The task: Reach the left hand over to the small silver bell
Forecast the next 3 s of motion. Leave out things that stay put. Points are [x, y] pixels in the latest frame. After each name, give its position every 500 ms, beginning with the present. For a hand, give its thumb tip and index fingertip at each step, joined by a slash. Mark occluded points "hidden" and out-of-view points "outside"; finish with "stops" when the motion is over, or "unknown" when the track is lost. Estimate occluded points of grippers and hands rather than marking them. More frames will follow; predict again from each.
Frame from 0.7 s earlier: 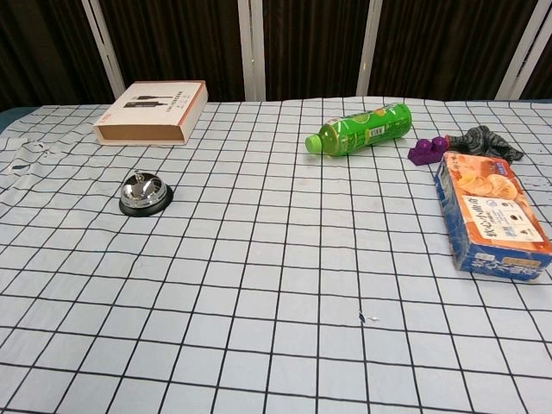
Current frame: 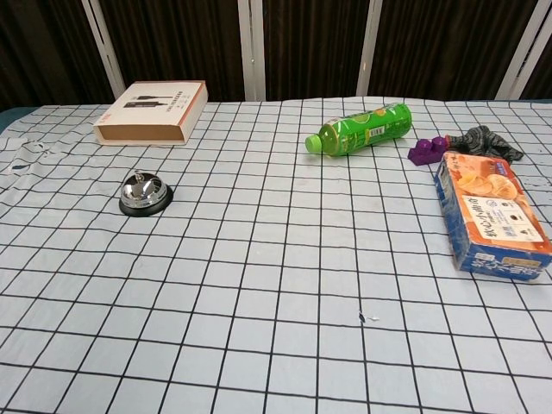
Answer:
left robot hand: outside outside outside [79, 147]/[118, 106] [132, 180]/[164, 153] [138, 187]/[172, 165] [110, 139]/[152, 91]

